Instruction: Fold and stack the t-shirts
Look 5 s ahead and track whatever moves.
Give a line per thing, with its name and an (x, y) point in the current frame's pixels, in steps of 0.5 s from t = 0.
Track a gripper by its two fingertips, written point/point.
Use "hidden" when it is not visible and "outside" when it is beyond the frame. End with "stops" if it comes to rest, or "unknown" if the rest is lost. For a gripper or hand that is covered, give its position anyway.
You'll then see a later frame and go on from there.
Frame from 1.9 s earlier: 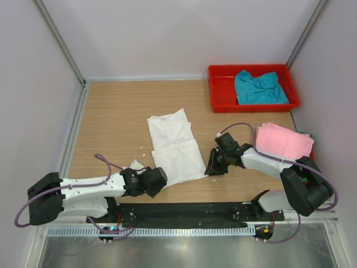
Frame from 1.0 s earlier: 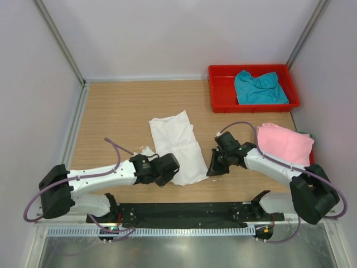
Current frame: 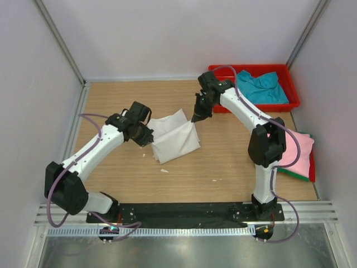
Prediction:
white t-shirt: (174, 137) (170, 131) (167, 125) (167, 129) (177, 146) (178, 148) (176, 145) (179, 136) (177, 132) (177, 130) (179, 130)
robot's left gripper: (151, 141)/(151, 141) (149, 131)/(149, 131) (146, 126)/(147, 126) (153, 148)/(153, 148) (163, 168)/(163, 168) (153, 151)/(153, 151) (148, 142)/(148, 142) (150, 132)/(150, 132) (150, 122)/(150, 122) (144, 107)/(156, 98) (172, 134)/(172, 134)
robot's right gripper: (193, 122)/(193, 122) (188, 110)/(188, 110) (184, 106)/(184, 106) (198, 127)/(198, 127) (209, 145)/(209, 145) (199, 125)/(199, 125) (189, 119)/(189, 119) (192, 113)/(192, 113) (193, 114)/(193, 114) (187, 101)/(200, 105) (194, 118)/(194, 118)

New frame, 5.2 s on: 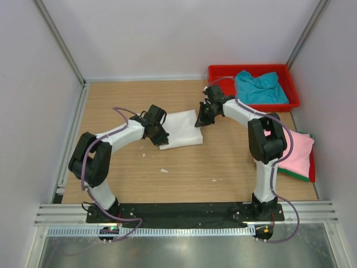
white t-shirt: (180, 130) (181, 131) (181, 131) (181, 131) (181, 131) (173, 131) (164, 131) (158, 131) (158, 131) (169, 133) (203, 138)
robot's left gripper: (167, 143)/(167, 143) (161, 149)/(161, 149) (150, 132)/(168, 123) (150, 132)/(167, 124) (155, 134)/(170, 126) (165, 133)/(170, 129) (151, 131)/(151, 131) (128, 132)/(144, 125) (115, 127)/(131, 116) (110, 127)/(126, 115) (107, 119)/(124, 108)
robot's right gripper: (196, 126)/(196, 126) (200, 132)/(200, 132) (192, 111)/(209, 114) (199, 121)/(216, 123) (203, 120)/(221, 124) (207, 122)/(225, 126) (194, 129)/(211, 134) (173, 130)/(189, 134) (170, 125)/(180, 129) (186, 134)/(187, 134) (229, 135)/(229, 135)

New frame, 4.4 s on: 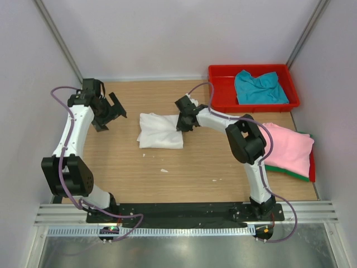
white t-shirt: (161, 131) (194, 136) (227, 142) (254, 145) (263, 140) (274, 140) (279, 142) (284, 140) (287, 142) (287, 144) (288, 145)
robot's left gripper: (110, 128)/(126, 116) (107, 120)/(124, 109) (107, 120)/(124, 108) (108, 121)/(125, 110) (109, 122)/(126, 111) (110, 123)/(126, 112) (111, 124)/(127, 113) (110, 117)/(127, 106) (111, 115)/(127, 105) (111, 112)/(127, 102) (109, 117)/(126, 106)
robot's right gripper: (180, 130)/(180, 130) (216, 137)/(216, 137) (254, 132)/(255, 132) (269, 129)/(269, 129) (277, 124)/(277, 124) (295, 129)/(295, 129) (304, 135)/(304, 135) (307, 136)/(307, 136) (309, 142)/(315, 141) (302, 105)/(326, 112) (279, 142)/(295, 155)

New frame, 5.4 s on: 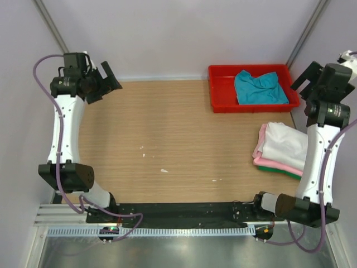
robot's left gripper: (103, 97)/(121, 87) (100, 123)/(117, 113) (105, 151)/(122, 143) (105, 156)/(122, 148) (106, 156)/(124, 147) stops
robot's right gripper: (300, 84)/(322, 98) (260, 112)/(280, 121) (259, 142)/(279, 149) (262, 142)/(282, 151) (262, 137)/(282, 148) (278, 123)/(284, 127) (280, 128)/(282, 130) (276, 125)/(280, 127) (272, 104)/(289, 112) (285, 118)/(302, 129) (280, 120)/(296, 130)

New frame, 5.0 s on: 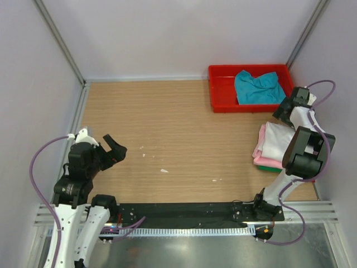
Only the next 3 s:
robot's right gripper: (279, 119)/(296, 129) (286, 92)/(305, 104) (269, 120)/(288, 130) (269, 150)/(288, 161) (266, 153)/(283, 165) (264, 155)/(281, 168) (264, 157)/(281, 170)

